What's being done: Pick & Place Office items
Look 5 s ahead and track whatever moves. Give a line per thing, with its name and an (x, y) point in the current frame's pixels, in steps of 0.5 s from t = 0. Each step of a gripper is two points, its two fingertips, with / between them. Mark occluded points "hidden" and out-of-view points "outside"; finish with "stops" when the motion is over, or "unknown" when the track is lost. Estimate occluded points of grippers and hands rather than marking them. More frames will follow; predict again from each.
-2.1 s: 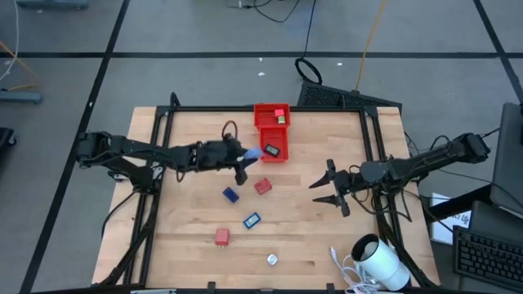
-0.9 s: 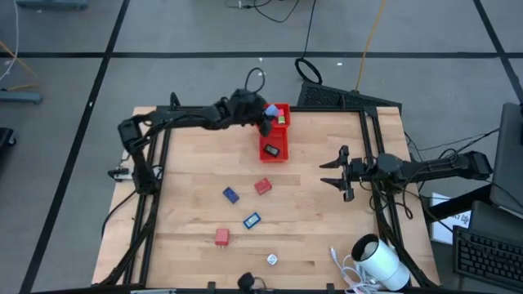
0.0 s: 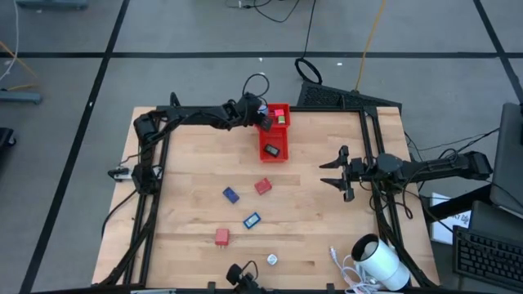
robot's left gripper: (260, 115)/(265, 117) (259, 115)/(264, 118) (259, 115)/(265, 118) (258, 112)/(267, 118) (254, 102)/(264, 110) (254, 132)/(262, 146) (231, 170)/(237, 185) (230, 182)/(235, 196) (237, 197)/(240, 211) (232, 197)/(234, 211) (228, 184)/(231, 198)

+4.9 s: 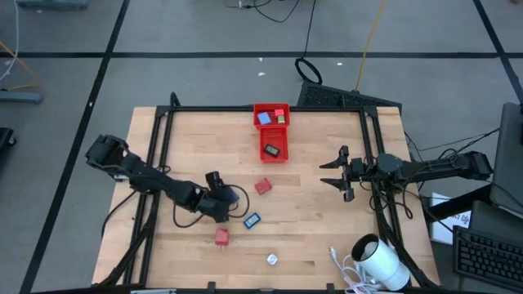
robot's left gripper: (230, 186)/(234, 200) (223, 176)/(227, 189) (226, 169)/(233, 181) (217, 164)/(225, 175) (217, 177)/(223, 188) (211, 185)/(218, 196) (214, 190)/(220, 202) (210, 189)/(213, 202) (233, 191)/(232, 205) (231, 193)/(229, 207) (230, 197)/(229, 207)

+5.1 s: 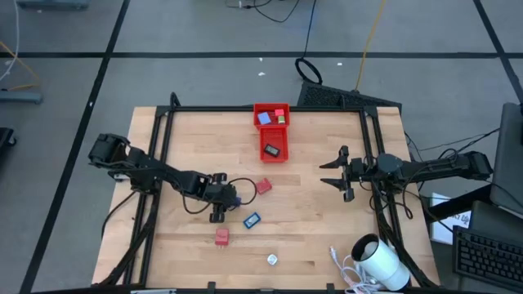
dark blue eraser: (233, 201) (240, 198) (240, 198) (248, 181) (263, 155) (272, 138) (274, 136) (272, 138) (271, 140) hidden (270, 141)
robot's left gripper: (231, 197)/(231, 205) (237, 196)/(238, 205) (239, 195)/(240, 202) (246, 179)/(248, 188) (263, 149)/(264, 157) (271, 135)/(273, 142) (271, 135)/(275, 140) (270, 135)/(275, 141) (271, 136)/(276, 142) (273, 131)/(276, 137) (272, 159)/(273, 164)

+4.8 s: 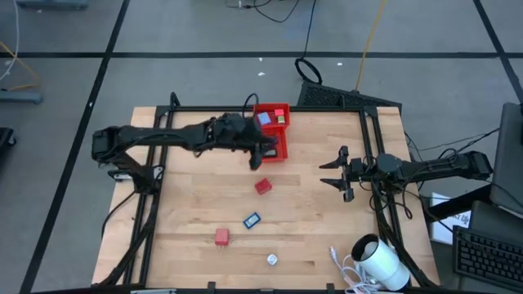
robot's left gripper: (274, 141)/(275, 147) (265, 180)/(266, 183) (242, 184)/(242, 184) (222, 176)/(222, 176) (219, 176)/(219, 176) (220, 173)/(220, 175) (224, 178)/(224, 180) (226, 178)/(226, 179) stops
robot's right gripper: (321, 177)/(320, 166) (321, 177)/(320, 166) (320, 178)/(320, 167) (320, 178)/(320, 167) (321, 177)/(320, 166) (321, 179)/(319, 169) (319, 180)/(317, 171) (305, 211)/(301, 199) (281, 258)/(271, 242) (275, 262)/(266, 247) (273, 266)/(266, 254)

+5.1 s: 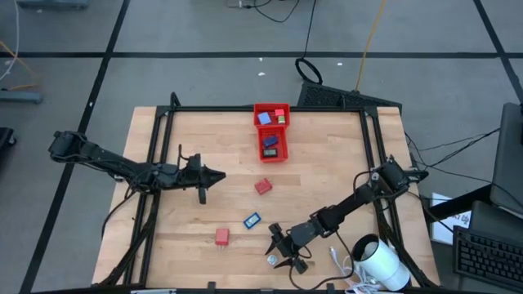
small white charger: (272, 260) (271, 258) (270, 261) (266, 256) (262, 248) (260, 227) (261, 213) stops
robot's left gripper: (226, 174)/(226, 176) (226, 174)/(226, 176) (226, 174)/(226, 176) (226, 174)/(226, 176) (226, 178)/(227, 179) (233, 185)/(233, 187) (250, 202)/(250, 209) (260, 202)/(258, 218) (264, 205)/(262, 222) (265, 203)/(264, 219) (266, 201)/(265, 217)
robot's right gripper: (273, 267)/(265, 255) (272, 262)/(268, 255) (271, 261)/(268, 257) (268, 259)/(267, 257) (262, 249)/(261, 247) (262, 222)/(261, 219) (264, 212)/(263, 210) stops

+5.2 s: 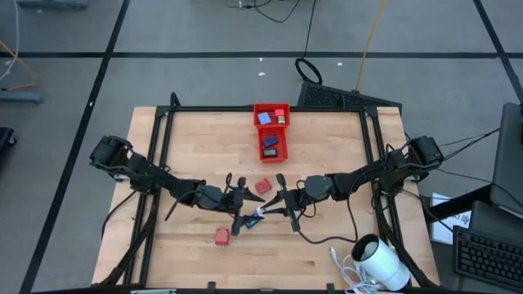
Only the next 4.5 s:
small white charger: (260, 211) (260, 210) (261, 208) (261, 207) (261, 206) (261, 206) (261, 199) (260, 174) (261, 143) (263, 120)
robot's left gripper: (266, 202)/(264, 217) (265, 205)/(265, 214) (265, 204)/(265, 213) (265, 203)/(265, 212) (265, 203)/(265, 212) (265, 202)/(265, 211) (265, 197)/(265, 205) (264, 175)/(265, 183) (259, 132)/(262, 138) (262, 112)/(266, 115)
robot's right gripper: (263, 211)/(262, 208) (263, 210)/(262, 208) (267, 214)/(264, 204) (290, 208)/(286, 192) (314, 178)/(315, 163) stops

